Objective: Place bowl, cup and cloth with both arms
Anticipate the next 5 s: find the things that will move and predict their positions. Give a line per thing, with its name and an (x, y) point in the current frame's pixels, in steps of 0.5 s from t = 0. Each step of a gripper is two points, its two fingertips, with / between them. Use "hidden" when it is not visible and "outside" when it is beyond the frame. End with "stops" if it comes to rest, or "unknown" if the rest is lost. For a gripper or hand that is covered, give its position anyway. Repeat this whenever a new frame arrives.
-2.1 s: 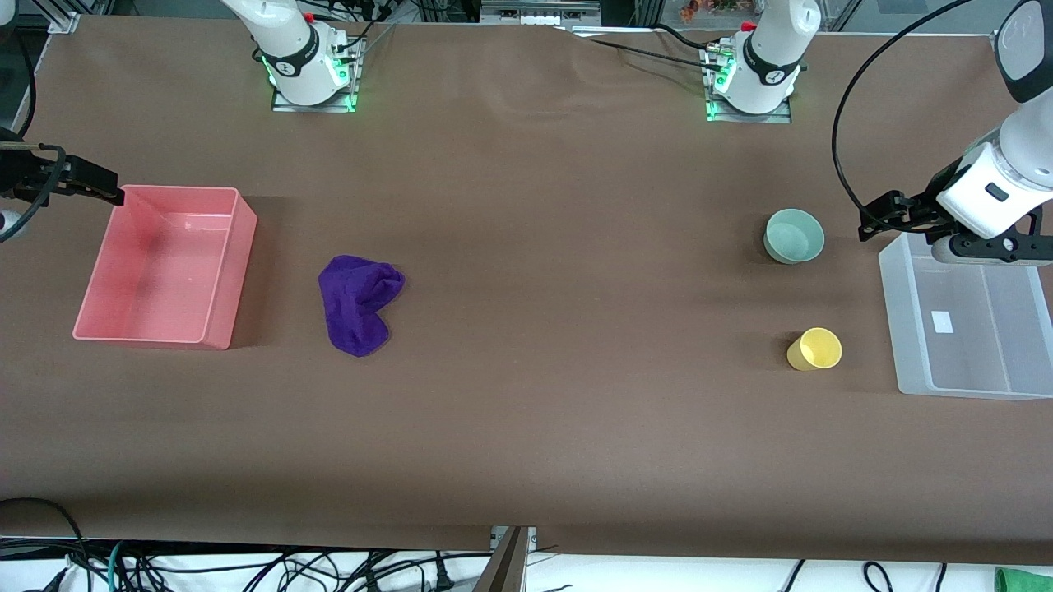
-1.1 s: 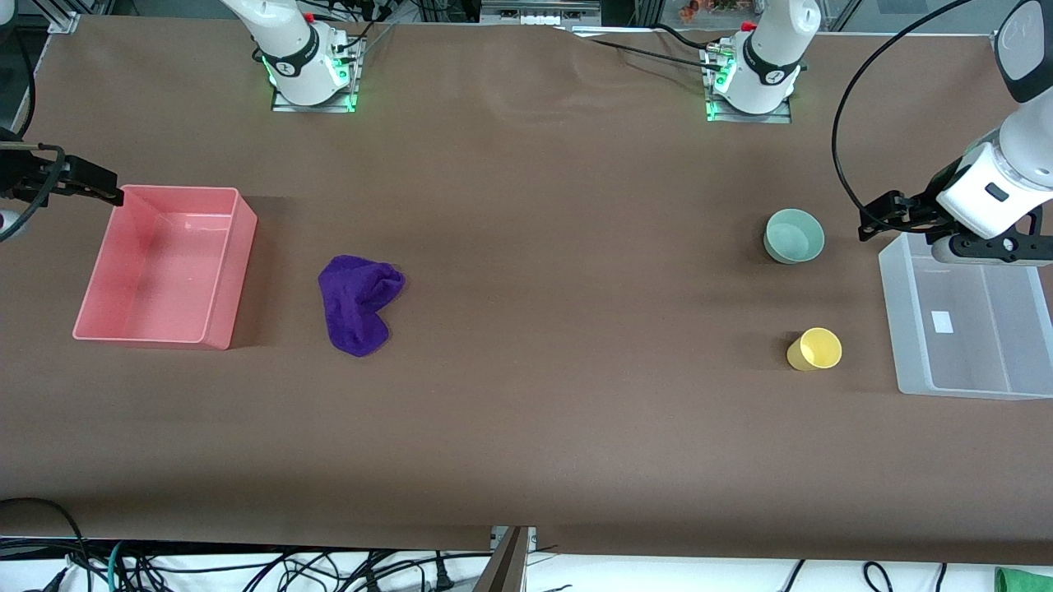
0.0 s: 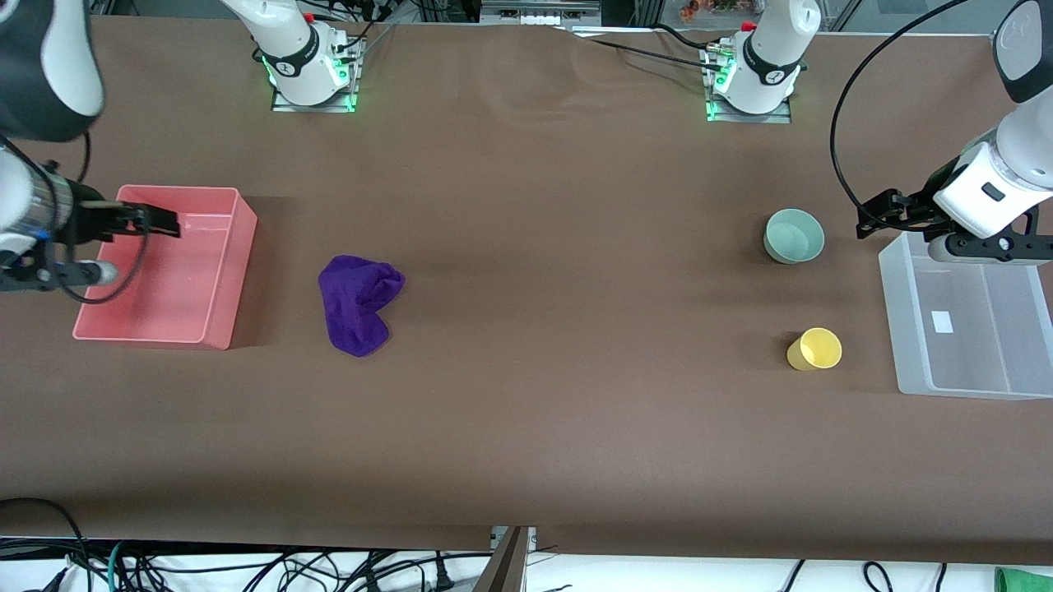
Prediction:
purple cloth: (359, 303) (359, 303) (359, 303) (359, 303) (357, 303) (335, 303) (209, 267) (148, 247) (170, 243) (183, 245) (186, 248)
green bowl: (793, 237) (793, 237) (793, 237) (793, 237) (793, 237) (793, 237) (793, 237) (815, 239) (862, 244) (929, 266) (954, 300)
robot's left gripper: (861, 232)/(922, 234) (860, 231)/(921, 234) (835, 212)/(892, 221) (807, 223)/(852, 245) (798, 238)/(829, 272) (788, 239)/(811, 275) (796, 251)/(807, 273) (803, 264)/(803, 265) (851, 268)/(852, 269) (971, 295)/(971, 297) (979, 335)/(980, 336)
robot's right gripper: (116, 236)/(177, 232) (215, 271)/(268, 271) (273, 287)/(319, 288) (324, 296)/(365, 298) (347, 296)/(363, 297) (323, 294)/(325, 294) (172, 258)/(175, 258) (118, 231)/(120, 231) (154, 231)/(156, 231) (126, 240)/(152, 242) (69, 245)/(120, 243)

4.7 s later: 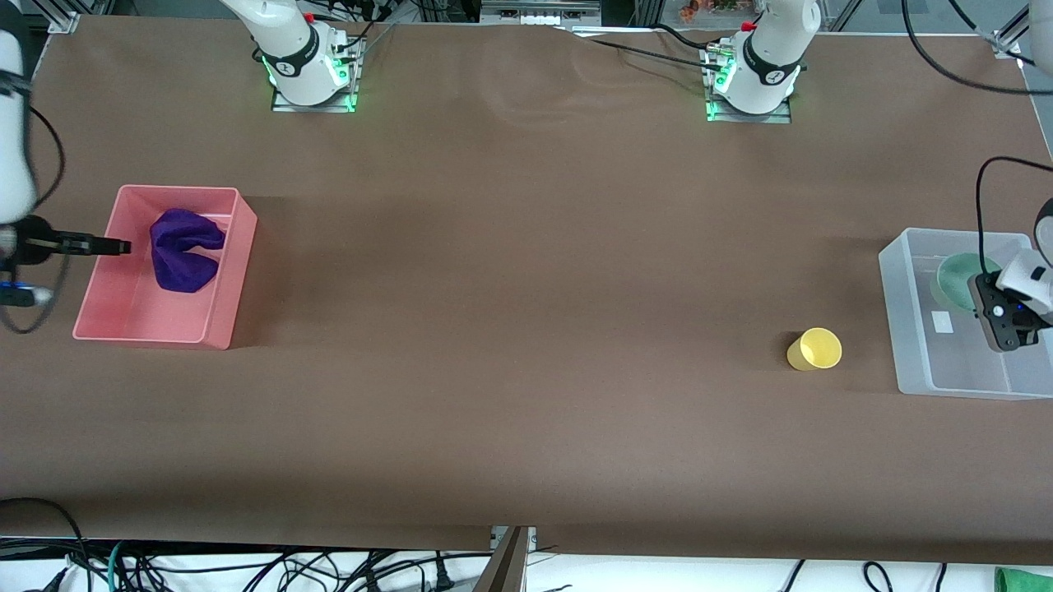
green bowl: (966, 281) (945, 315) (948, 328) (948, 329) hidden hidden hidden hidden hidden (948, 329) (948, 329)
yellow cup: (814, 349) (814, 349) (814, 349) (814, 349) (814, 349) (814, 349) (810, 347) (845, 332) (935, 317) (985, 316) (959, 330)
robot's left gripper: (982, 312)/(982, 314) (976, 333)/(978, 339) (985, 304)/(1002, 343) (963, 260)/(1001, 305) (882, 319)/(924, 355) (827, 342)/(867, 370) (810, 350)/(822, 358) (841, 346)/(843, 347) (976, 325)/(978, 327) (1007, 332)/(1009, 333) (979, 321)/(1001, 342)
robot's right gripper: (86, 243)/(127, 247) (77, 244)/(133, 235) (15, 243)/(90, 234) (30, 224)/(100, 223) (49, 218)/(117, 216) stops

